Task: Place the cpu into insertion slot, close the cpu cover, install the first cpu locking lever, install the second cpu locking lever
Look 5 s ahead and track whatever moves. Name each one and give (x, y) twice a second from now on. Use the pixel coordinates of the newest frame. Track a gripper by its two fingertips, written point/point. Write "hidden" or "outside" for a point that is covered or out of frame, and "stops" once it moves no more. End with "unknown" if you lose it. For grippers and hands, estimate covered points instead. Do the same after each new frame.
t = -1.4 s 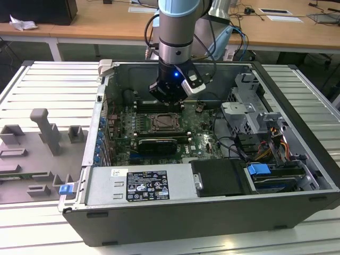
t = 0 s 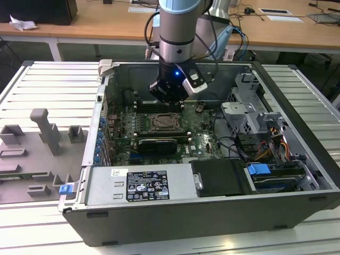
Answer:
gripper: (171, 112)/(171, 112) (171, 114)/(171, 114) (172, 114)/(171, 114) (172, 117)/(172, 117) (173, 125)/(173, 125) (170, 127)/(170, 127) (161, 129)/(161, 130) (157, 132)/(157, 132) (156, 131)/(156, 131) stops

